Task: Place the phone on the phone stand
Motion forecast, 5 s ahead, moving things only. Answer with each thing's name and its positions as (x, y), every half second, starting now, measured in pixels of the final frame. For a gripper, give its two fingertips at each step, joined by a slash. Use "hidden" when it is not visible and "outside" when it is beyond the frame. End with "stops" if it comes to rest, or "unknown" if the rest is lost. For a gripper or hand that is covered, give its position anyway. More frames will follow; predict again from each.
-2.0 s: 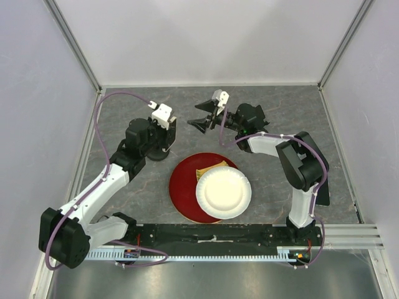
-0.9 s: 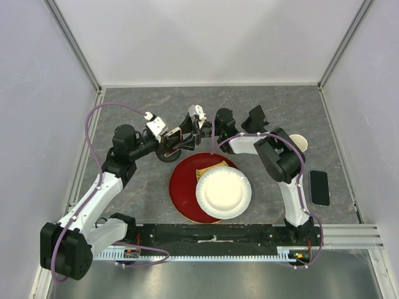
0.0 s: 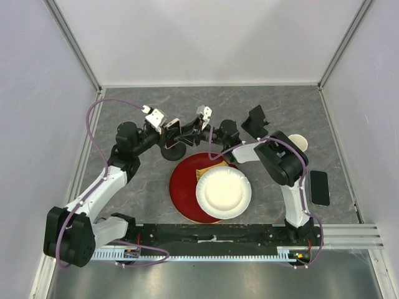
phone in cream case: (173, 133) (168, 129) (161, 129) (141, 140) (115, 157) (88, 172) (84, 174) (84, 174) (84, 174) (84, 174) hidden
black round-base phone stand: (173, 147) (167, 144) (158, 147) (141, 160) (121, 180) (104, 199) stops
robot's left gripper: (176, 126)/(177, 127) (169, 120)/(170, 121) (160, 118)/(161, 118) (139, 131)/(141, 131) (112, 150)/(113, 149) (86, 170)/(86, 169) (78, 174)/(78, 172) (75, 177)/(76, 176) (72, 183)/(76, 173) (69, 187)/(79, 164) (82, 142)/(97, 130)
robot's right gripper: (174, 137)/(176, 131) (174, 138)/(180, 128) (197, 117)/(206, 106) (198, 118)/(205, 108) (198, 120)/(204, 110) (197, 123)/(202, 113) (197, 123)/(202, 114) (196, 124)/(201, 115) (197, 123)/(202, 115) (197, 123)/(202, 115) (198, 119)/(204, 110)

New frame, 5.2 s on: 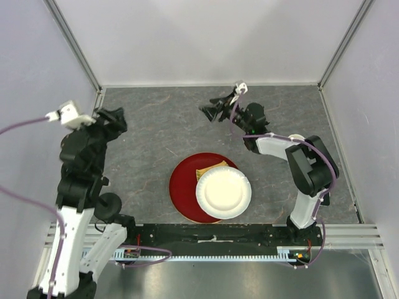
black folding phone stand: (256, 123) (256, 123) (256, 123) (256, 123) (256, 123) (256, 123) (254, 122) (244, 118) (224, 118) (204, 125) (202, 126)
robot's left gripper: (105, 115)/(121, 108) (170, 111)/(186, 118) (184, 124)/(199, 134) (183, 123)/(197, 133) (182, 123)/(196, 132) stops
robot's right gripper: (201, 107)/(211, 100) (248, 92)/(264, 99) (256, 96)/(269, 109) (260, 97)/(271, 113) (256, 106)/(267, 122) (252, 112)/(264, 126) (252, 107)/(264, 121) (237, 101)/(249, 112) (207, 104)/(219, 110) (192, 117)/(205, 114) (204, 122)/(212, 114)

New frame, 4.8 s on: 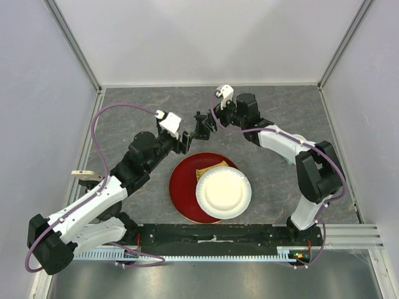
black folding phone stand: (202, 126) (202, 126) (202, 126) (195, 132) (187, 140) (167, 158) (146, 195) (139, 202) stops
robot's left gripper: (180, 123)/(195, 132) (171, 119)/(187, 127) (160, 115)/(178, 123) (161, 116)/(178, 123) (159, 115)/(176, 123) (144, 113)/(162, 117) (134, 112)/(150, 114) stops
robot's right gripper: (204, 122)/(216, 111) (206, 126)/(211, 119) (204, 122)/(208, 116) (203, 118)/(204, 117) (193, 125)/(193, 124) (168, 149)/(168, 149) (142, 182)/(142, 182) (134, 192)/(134, 192) (133, 197)/(133, 197) (133, 201)/(133, 196) (139, 205)/(138, 189)

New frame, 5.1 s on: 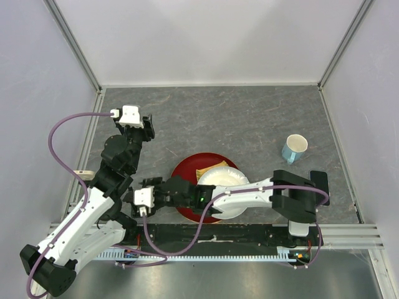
robot's left gripper: (135, 113)/(150, 114) (135, 113)/(150, 114) (137, 113)/(153, 114) (143, 116)/(158, 117) (137, 113)/(153, 114) (155, 116)/(173, 122) (162, 126)/(183, 138) (167, 127)/(188, 141) stops
robot's right gripper: (139, 201)/(140, 182) (184, 128)/(203, 117) (280, 102)/(295, 119) (338, 131)/(339, 154) (335, 145)/(348, 164) (321, 163)/(346, 167) (312, 180)/(335, 178) (310, 183)/(331, 183) (308, 184)/(328, 185) (313, 186)/(330, 187) (313, 185)/(329, 186)

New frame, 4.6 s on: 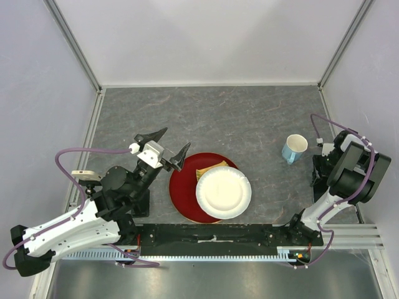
black smartphone: (322, 187) (320, 180) (325, 162) (328, 134) (300, 107) (251, 83) (237, 96) (230, 103) (228, 103) (210, 108) (190, 126)
robot's left gripper: (169, 128)/(190, 142) (168, 128)/(189, 141) (169, 128)/(189, 141) (170, 128)/(190, 142) (175, 129)/(194, 143) (197, 130)/(214, 147) (210, 122)/(224, 140) (211, 108)/(226, 126) (221, 105)/(223, 107) (206, 111)/(207, 111) (178, 119)/(178, 119)
robot's right gripper: (315, 185)/(329, 186) (312, 185)/(329, 185) (317, 160)/(334, 159) (322, 137)/(341, 136) (301, 97)/(320, 94) (245, 78)/(262, 76) (230, 100)/(241, 101) (229, 99)/(238, 99) (225, 100)/(234, 100) (224, 108)/(237, 102) (231, 125)/(248, 108)

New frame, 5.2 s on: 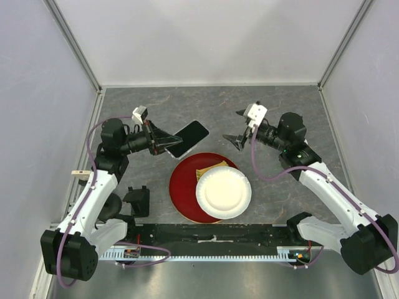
black smartphone: (186, 140) (186, 143) (186, 144) (186, 145) (186, 146) (197, 143) (197, 151) (197, 160) stops
robot's left gripper: (181, 140)/(181, 140) (181, 145)/(181, 144) (181, 145)/(181, 144) (181, 146)/(181, 145) (181, 148)/(181, 140) (166, 148)/(173, 145) (170, 135)/(179, 151) (191, 147)/(193, 168) (194, 149)/(196, 166) (196, 159)/(196, 160) (194, 161)/(194, 163)
robot's right gripper: (224, 135)/(235, 113) (206, 151)/(209, 133) (203, 149)/(207, 133) (194, 145)/(195, 139) (195, 143)/(195, 142) (207, 141)/(207, 140) (204, 139)/(204, 138) (210, 160)/(210, 158) (208, 160)/(208, 159) (207, 158)/(207, 157) (204, 164)/(210, 139)

